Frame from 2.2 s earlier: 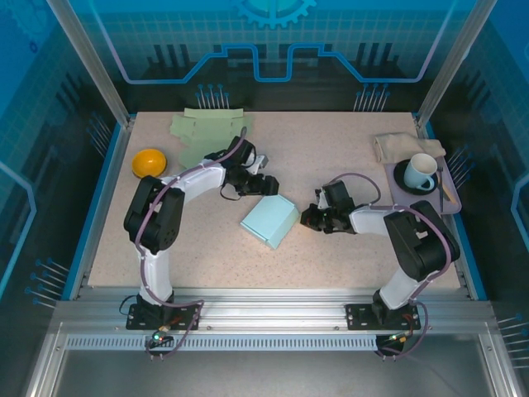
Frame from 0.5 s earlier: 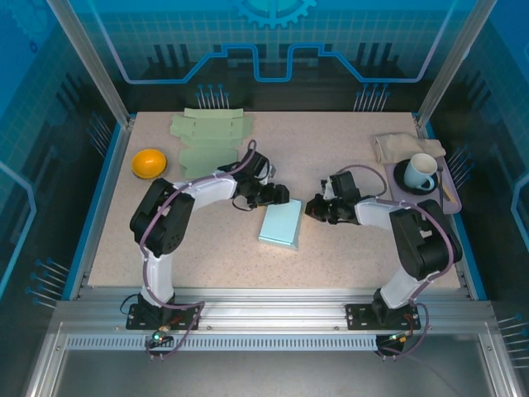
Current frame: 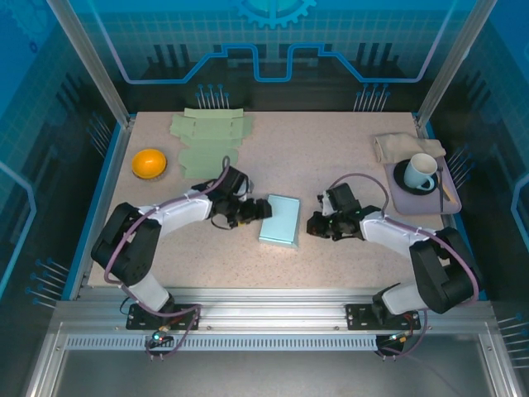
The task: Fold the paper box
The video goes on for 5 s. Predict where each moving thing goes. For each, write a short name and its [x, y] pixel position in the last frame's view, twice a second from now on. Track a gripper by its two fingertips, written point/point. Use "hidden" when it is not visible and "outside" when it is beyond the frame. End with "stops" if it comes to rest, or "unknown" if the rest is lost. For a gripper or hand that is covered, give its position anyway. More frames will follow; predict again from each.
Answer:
light blue paper box: [280, 221] [280, 221] [278, 222] [279, 222] [280, 219] [280, 217] [288, 206] [319, 178] [328, 170] [331, 167] [333, 165]
robot's left gripper: [250, 221]/[269, 216] [255, 239]/[274, 233] [259, 245]/[278, 237] [261, 246]/[280, 238] [248, 229]/[269, 220] [254, 250]/[274, 240] [267, 229]/[282, 219] [293, 183]/[307, 175] [308, 168]/[323, 159] [236, 146]/[258, 143] [223, 161]/[241, 168]
robot's right gripper: [308, 229]/[308, 229] [300, 245]/[300, 245] [295, 245]/[295, 245] [292, 245]/[292, 245] [298, 238]/[305, 238] [291, 187]/[306, 179] [290, 194]/[302, 188] [328, 177]/[341, 177] [344, 165]/[358, 168] [336, 150]/[353, 151] [320, 174]/[337, 174]

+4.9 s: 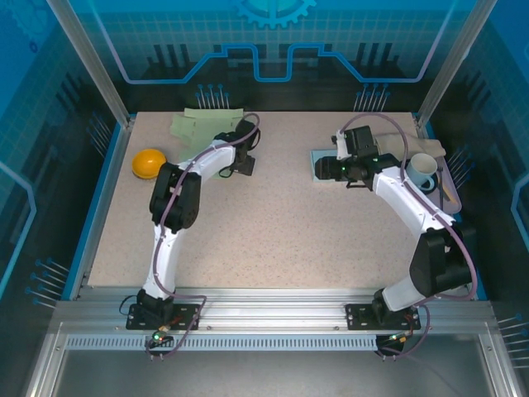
green cardboard box blank: [210, 143] [208, 143] [204, 140] [216, 151] [236, 212] [239, 220] [236, 222] [232, 224] [229, 226] [226, 230] [242, 227]
robot's left gripper: [223, 163]/[243, 169] [220, 156]/[237, 162] [221, 159]/[221, 159] [225, 168]/[225, 168] [259, 230]/[268, 230] [222, 197]/[236, 191] [196, 211]/[209, 203] [198, 210]/[211, 202] [197, 212]/[210, 204] [197, 211]/[210, 203] [192, 209]/[205, 201]
robot's right gripper: [319, 170]/[336, 170] [320, 177]/[337, 177] [320, 178]/[337, 178] [328, 180]/[346, 179] [331, 199]/[349, 198] [294, 189]/[309, 182] [266, 180]/[274, 173] [260, 190]/[266, 185] [255, 195]/[257, 193] [252, 201]/[253, 199] [267, 191]/[267, 191]

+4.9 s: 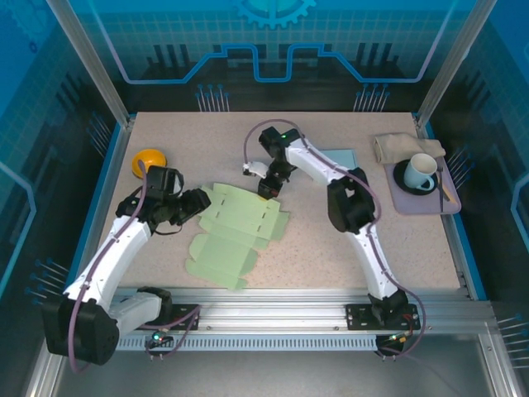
green cardboard box blank: [236, 232] [264, 204] [272, 210] [276, 214] [282, 214] [286, 212] [282, 214] [283, 215] [282, 216] [283, 217] [286, 220]
robot's left gripper: [194, 211]/[207, 202] [193, 194]/[207, 188] [223, 187]/[236, 190] [215, 184]/[230, 189] [236, 192]/[236, 192] [237, 193]/[237, 193] [238, 194]/[238, 195] [237, 195]/[238, 195] [236, 194]/[237, 194] [221, 180]/[233, 187] [235, 171]/[246, 181]
robot's right gripper: [262, 198]/[262, 198] [293, 168]/[293, 168] [300, 174]/[300, 174] [302, 179]/[302, 179] [303, 187]/[303, 179] [306, 189]/[305, 177] [304, 187]/[304, 178] [305, 183]/[305, 177] [304, 182]/[304, 180] stops

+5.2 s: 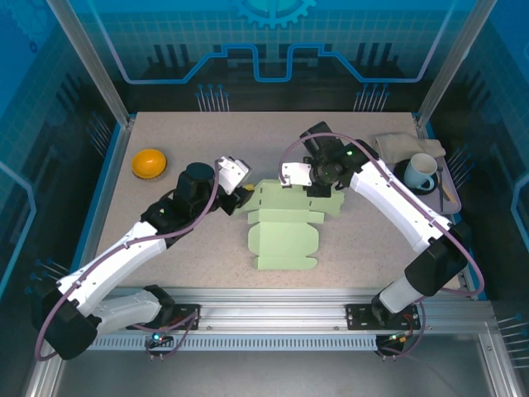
robot's left gripper: [241, 176]/[252, 186] [258, 178]/[268, 190] [269, 187]/[270, 189] [234, 175]/[248, 181] [230, 207]/[240, 205] [242, 210]/[254, 210] [242, 219]/[256, 221] [248, 217]/[261, 217] [200, 191]/[217, 190] [210, 209]/[225, 209] [219, 216]/[233, 217]
robot's right gripper: [306, 184]/[306, 184] [303, 190]/[303, 190] [304, 194]/[304, 194] [306, 188]/[306, 188] [304, 194]/[304, 194] [302, 195]/[302, 195] [303, 196]/[303, 196] [302, 198]/[302, 198] [304, 195]/[304, 195] [302, 184]/[302, 184] [297, 186]/[297, 186]

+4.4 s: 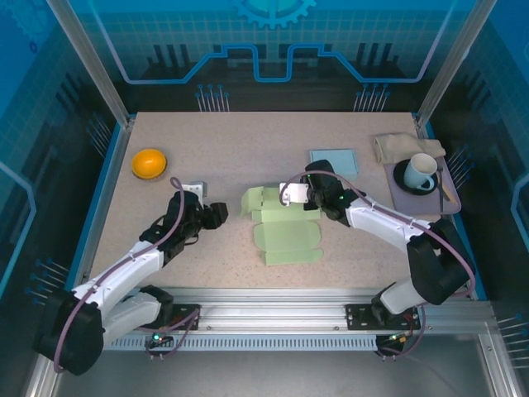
robot's left gripper: [208, 208]/[223, 206] [217, 214]/[231, 215] [227, 215]/[241, 217] [234, 211]/[247, 215] [208, 209]/[222, 209] [227, 209]/[240, 211] [242, 210]/[255, 214] [246, 210]/[258, 214] [251, 209]/[263, 213] [253, 205]/[266, 209] [253, 200]/[265, 204]

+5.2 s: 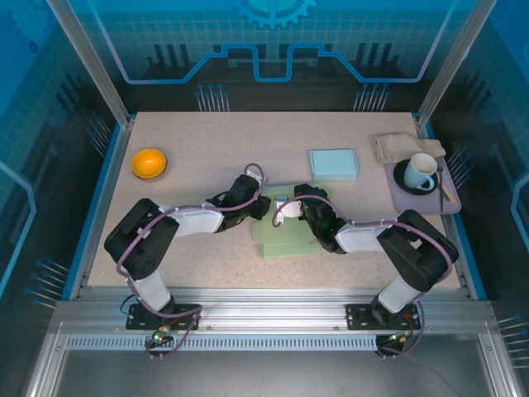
green cardboard box blank: [290, 219] [284, 218] [281, 217] [286, 218] [288, 218] [283, 218] [291, 218] [281, 221] [274, 222] [269, 222] [269, 222]
robot's left gripper: [255, 198]/[265, 201] [251, 199]/[253, 199] [250, 199]/[256, 200] [245, 203]/[260, 205] [250, 206]/[263, 209] [257, 203]/[259, 204] [250, 199]/[264, 203] [258, 196]/[260, 197] [243, 203]/[244, 203] [240, 199]/[241, 200] [239, 197]/[241, 198]
robot's right gripper: [298, 187]/[298, 187] [294, 186]/[294, 186] [294, 186]/[294, 186] [298, 187]/[298, 187] [300, 188]/[300, 188] [300, 188]/[300, 188] [300, 189]/[300, 189] [299, 195]/[302, 183] [328, 178]/[343, 171] [298, 193]/[312, 196] [284, 188]/[298, 192]

